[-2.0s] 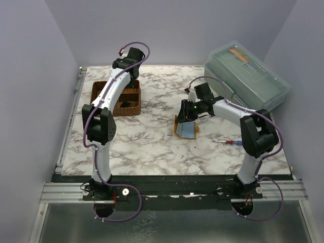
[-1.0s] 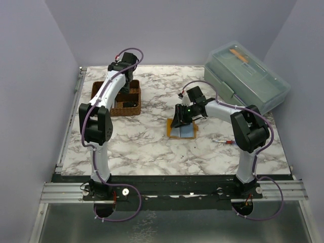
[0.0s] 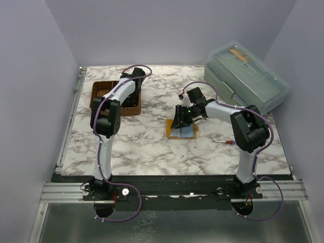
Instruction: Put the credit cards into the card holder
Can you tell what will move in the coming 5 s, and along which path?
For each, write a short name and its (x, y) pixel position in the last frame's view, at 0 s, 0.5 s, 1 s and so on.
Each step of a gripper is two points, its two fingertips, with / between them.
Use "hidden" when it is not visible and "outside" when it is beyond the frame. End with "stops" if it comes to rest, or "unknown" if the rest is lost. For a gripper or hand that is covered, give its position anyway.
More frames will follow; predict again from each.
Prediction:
brown wicker basket: (115, 98) (115, 98) (114, 98) (114, 98) (114, 98) (114, 98) (113, 98) (112, 98) (112, 98) (119, 98) (126, 99)
silver credit card: hidden hidden hidden hidden (125, 105) (124, 105) (124, 105) (124, 105) hidden (134, 102) (142, 103)
robot's left gripper: (112, 103)/(116, 104) (112, 102)/(113, 103) (114, 102)/(114, 102) (114, 95)/(114, 95) (115, 85)/(116, 85) (115, 101)/(119, 101) (109, 102)/(115, 103) (110, 103)/(113, 104) (113, 104)/(115, 104) (127, 102)/(129, 102) (140, 102)/(140, 102)

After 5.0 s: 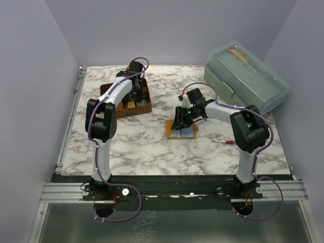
silver credit card: (142, 103) (142, 103) (141, 100) (140, 100) (133, 92) (127, 92) (129, 89) (131, 86) stops
robot's left gripper: (140, 102)/(140, 102) (140, 102)/(140, 102) (139, 94)/(140, 94) (139, 98)/(139, 98) (130, 91)/(130, 91) (124, 90)/(124, 90) (126, 85)/(126, 85) stops
robot's right gripper: (172, 129)/(175, 129) (172, 129)/(175, 129) (172, 130)/(176, 130) (172, 127)/(176, 127) (158, 93)/(167, 93) (143, 90)/(148, 95) (139, 87)/(142, 91) (137, 89)/(139, 93) (136, 88)/(138, 91) (134, 90)/(136, 92) (132, 90)/(134, 93)

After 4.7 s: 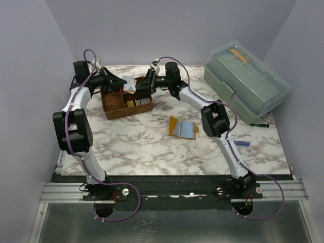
silver credit card: (129, 84) (130, 87) (131, 90) (132, 92) (132, 93) (131, 95) (130, 95) (121, 88) (124, 89) (140, 97) (168, 113)
gold credit card: (130, 86) (132, 89) (133, 91) (134, 93) (134, 94) (135, 95) (136, 96) (138, 94) (134, 97) (130, 104) hidden
robot's left gripper: (126, 82)/(126, 81) (127, 84)/(127, 84) (129, 90)/(129, 90) (129, 93)/(130, 89) (129, 94)/(130, 90) (128, 95)/(129, 92) (127, 93)/(127, 93) (118, 86)/(118, 86) (120, 88)/(120, 88) (135, 89)/(135, 89) (172, 113)/(172, 113)
robot's right gripper: (134, 89)/(135, 92) (133, 91)/(133, 93) (135, 97)/(135, 97) (135, 96)/(135, 96) (136, 97)/(136, 97) (137, 98)/(137, 98) (138, 98)/(138, 98) (141, 98)/(141, 98) (138, 98)/(141, 99) (146, 98)/(154, 98) (179, 122)/(186, 122)

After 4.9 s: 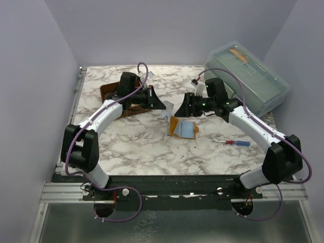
silver credit card: (167, 111) (171, 120) (176, 128) stops
robot's left gripper: (166, 107)/(166, 107) (186, 125)/(186, 125) (180, 128)/(180, 128) (174, 127)/(174, 127) stops
robot's right gripper: (175, 115)/(182, 115) (190, 129)/(194, 130) (190, 126)/(194, 128) (189, 130)/(190, 130) stops

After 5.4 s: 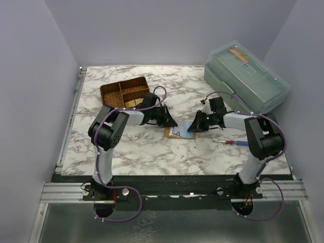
silver credit card: (176, 131) (177, 131) (179, 130) (183, 131) stops
robot's left gripper: (176, 125)/(176, 125) (177, 125)/(177, 125) (178, 126)/(178, 126) (181, 127)/(182, 126) (183, 127)/(189, 127) (183, 129)/(192, 129) (180, 129)/(191, 128) (182, 135)/(183, 134) (180, 134)/(180, 134) stops

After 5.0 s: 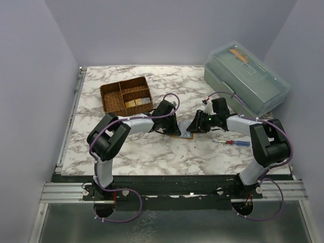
robot's left gripper: (180, 133)/(180, 133) (180, 133)/(180, 133) (175, 126)/(181, 125) (159, 120)/(168, 119) (154, 125)/(166, 123) (156, 133)/(169, 130) (163, 132)/(175, 130) (167, 131)/(169, 131) (165, 132)/(173, 130) (154, 122)/(168, 119) (139, 99)/(153, 94)
robot's right gripper: (187, 130)/(191, 131) (186, 129)/(188, 130) (180, 127)/(183, 128) (170, 126)/(175, 128) (174, 128)/(181, 130) (176, 129)/(182, 130) (180, 131)/(182, 131) (182, 130)/(183, 131) (184, 131)/(186, 131) (187, 131)/(189, 131) (190, 117)/(194, 118)

